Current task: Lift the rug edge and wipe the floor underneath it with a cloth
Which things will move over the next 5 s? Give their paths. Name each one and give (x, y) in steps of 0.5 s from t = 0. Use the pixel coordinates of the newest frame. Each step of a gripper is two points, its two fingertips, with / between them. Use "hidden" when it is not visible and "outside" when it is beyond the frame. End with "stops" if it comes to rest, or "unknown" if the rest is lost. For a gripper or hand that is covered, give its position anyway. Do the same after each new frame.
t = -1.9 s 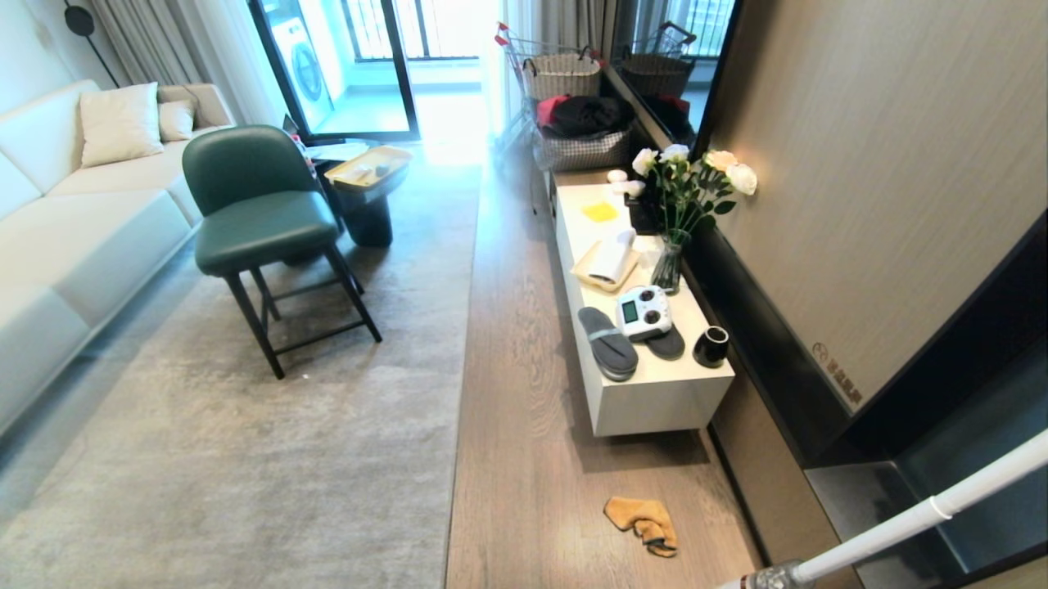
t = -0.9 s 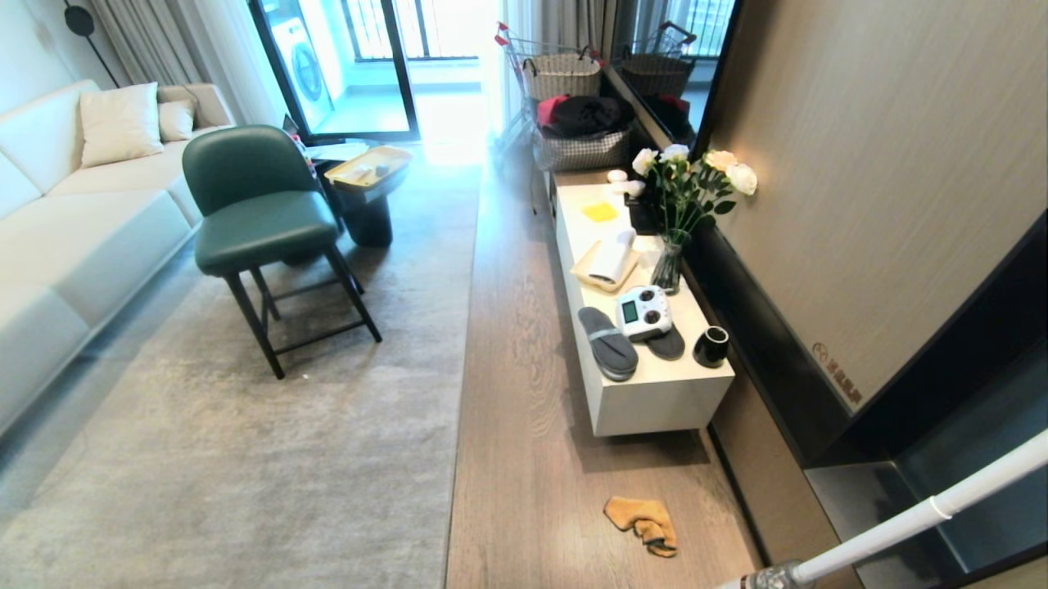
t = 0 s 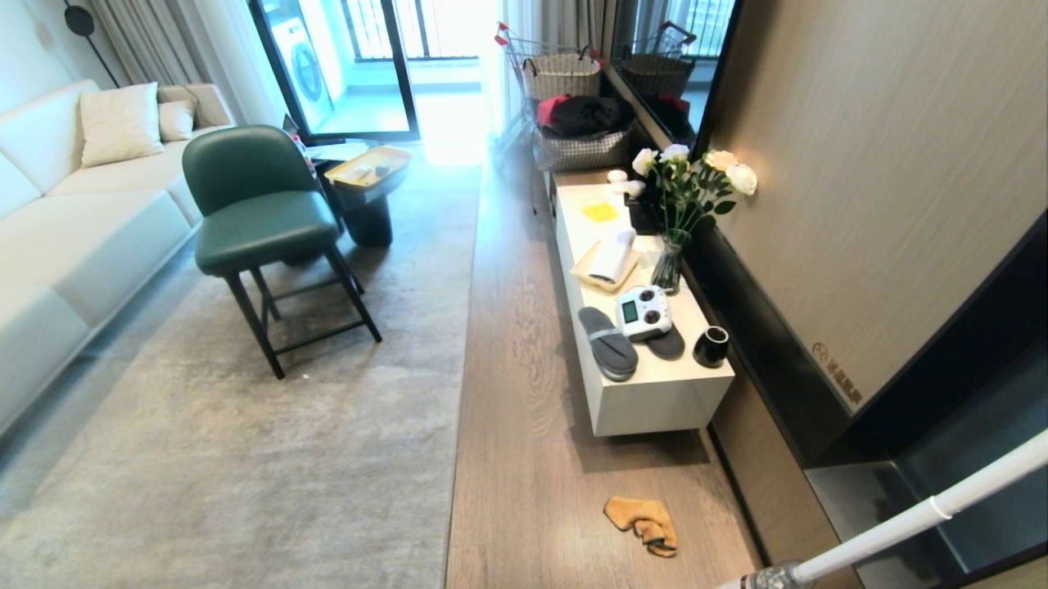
orange cleaning cloth: (644, 522) (644, 522) (645, 520) (647, 516) (651, 509) (657, 499) (662, 489) (669, 477) (671, 471) stops

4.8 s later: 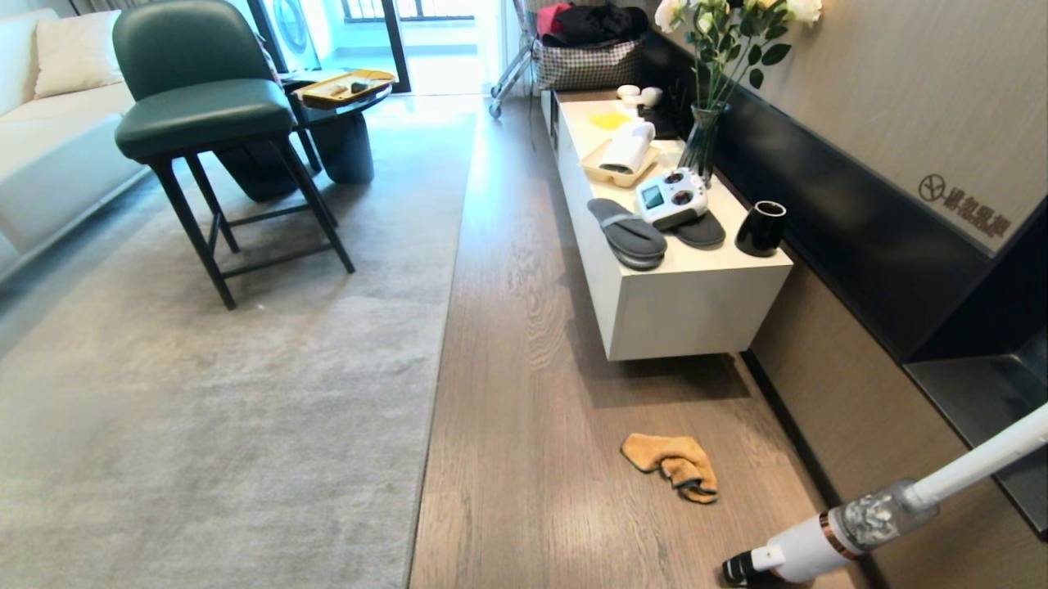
orange cleaning cloth: (675, 463) (675, 463) (675, 461) (676, 450) (679, 426) (684, 403) (689, 380) (696, 358) (706, 336) (718, 314) (732, 291)

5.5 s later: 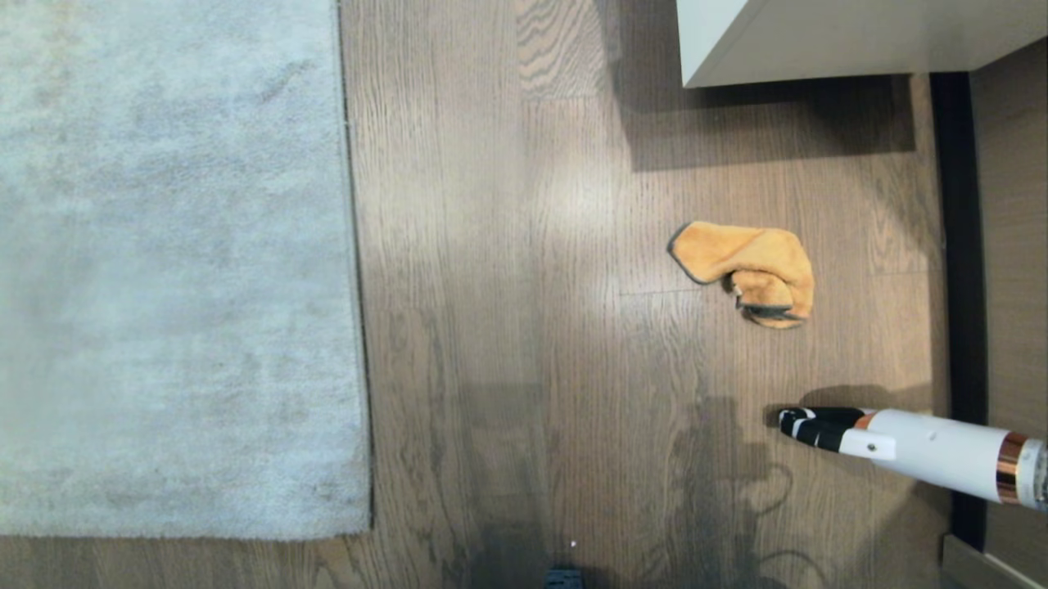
orange cleaning cloth: (750, 270) (775, 245) (790, 231) (802, 222) (811, 216) stops
robot's right gripper: outside outside outside outside outside outside outside outside outside outside (1033, 574)/(1035, 573)

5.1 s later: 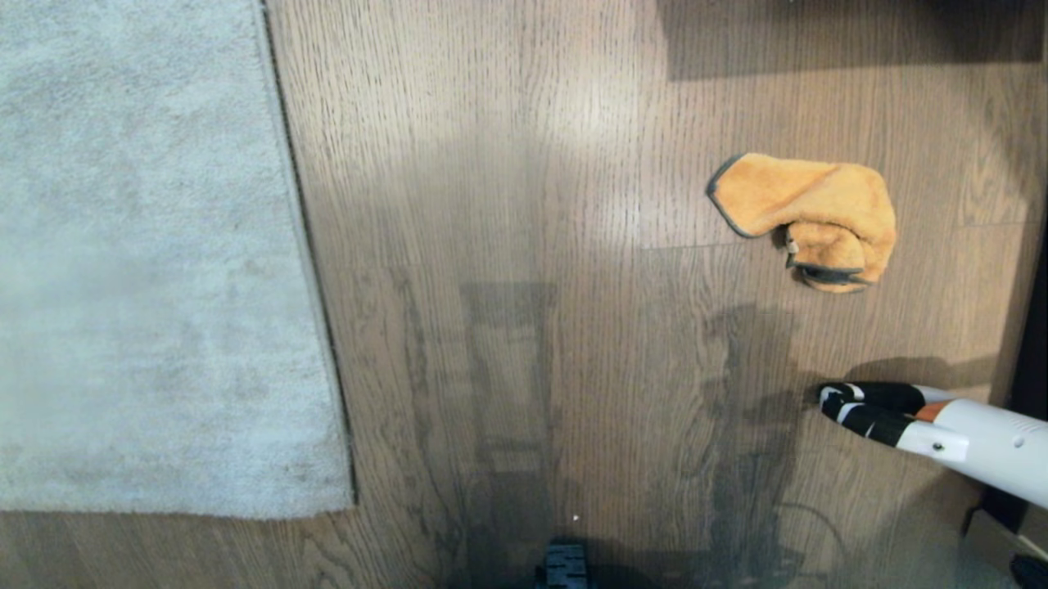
robot's right gripper: (1030, 558)/(1032, 557) (981, 450)/(983, 449) (886, 336)/(928, 319) (839, 292)/(912, 265) (802, 281)/(884, 252) (785, 283)/(869, 242) (813, 245)/(905, 206) (818, 251)/(909, 214) (811, 246)/(900, 212) (819, 246)/(888, 219) (857, 237)/(861, 235)

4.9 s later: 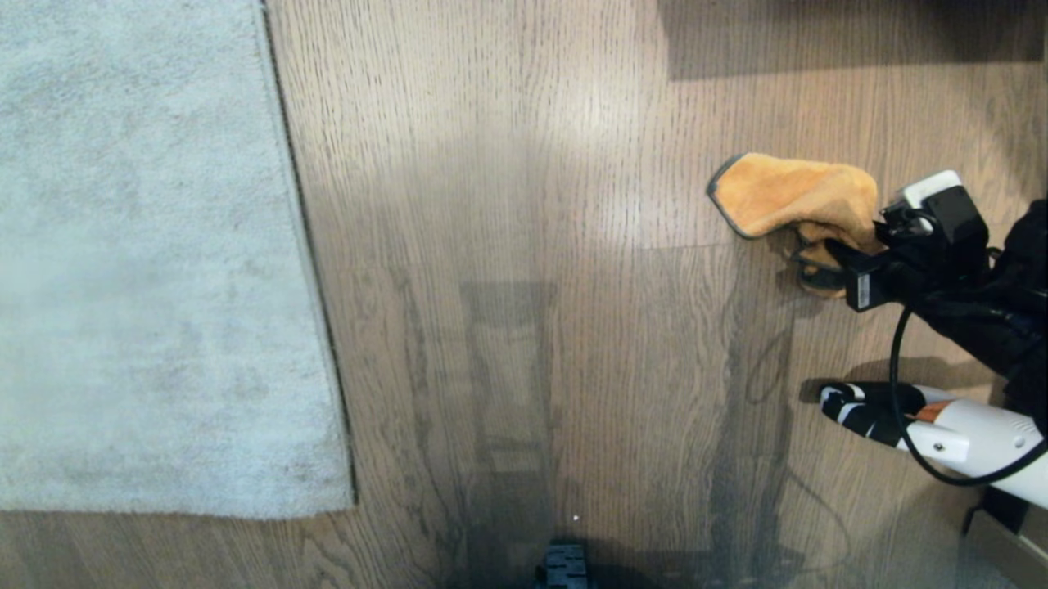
orange cleaning cloth: (804, 216) (814, 220) (854, 236) (918, 243) (955, 251) (979, 267) (983, 323) (969, 429) (967, 504) (973, 519) (974, 516)
robot's right gripper: (842, 239)/(871, 228) (876, 243)/(879, 242) (925, 258)/(929, 257) (1005, 273)/(1010, 271) outside outside outside outside outside outside outside

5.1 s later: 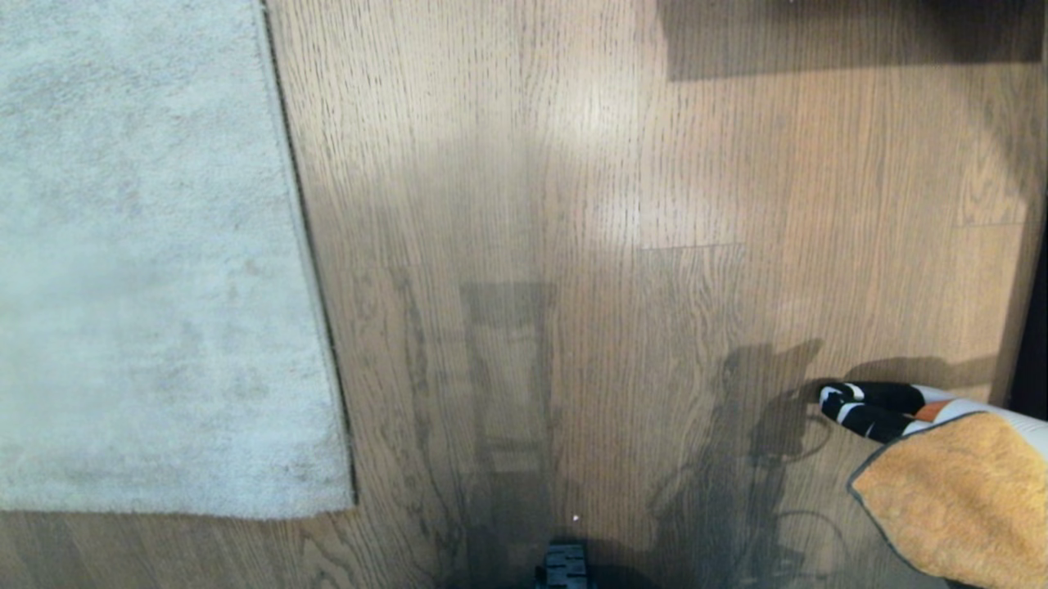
robot's left gripper: outside outside outside outside outside outside outside (214, 557)/(216, 557) (273, 437)/(275, 437) (298, 431)/(308, 430) (292, 445)/(346, 444)

